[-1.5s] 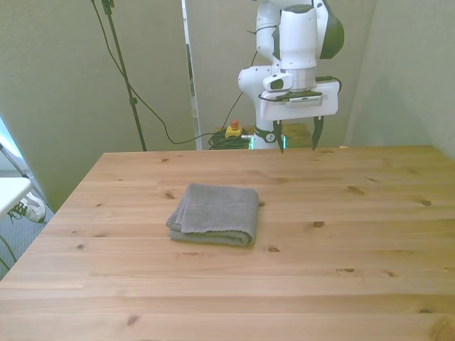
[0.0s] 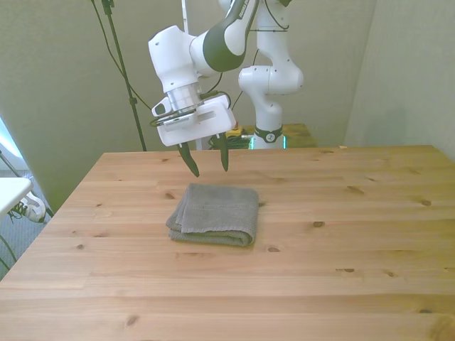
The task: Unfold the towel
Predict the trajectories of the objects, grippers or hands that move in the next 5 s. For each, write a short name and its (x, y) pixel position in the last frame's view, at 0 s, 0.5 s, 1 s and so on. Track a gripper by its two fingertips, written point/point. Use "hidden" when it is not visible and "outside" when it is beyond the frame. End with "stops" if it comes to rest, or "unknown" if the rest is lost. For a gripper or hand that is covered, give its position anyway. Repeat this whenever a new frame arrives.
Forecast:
gray towel: (215, 215) (215, 215) (215, 215) (216, 215) (216, 215) (217, 216) (218, 216) (218, 216) (223, 216) (232, 216) (246, 218)
gripper: (198, 174)/(224, 170) (183, 178)/(207, 176) (184, 188)/(207, 186) (190, 185)/(213, 182) (184, 186)/(208, 184) (186, 189)/(205, 187) (191, 187)/(203, 186) (194, 186)/(196, 186) (215, 182)/(215, 182) (281, 178)/(281, 178) (314, 177)/(314, 177)

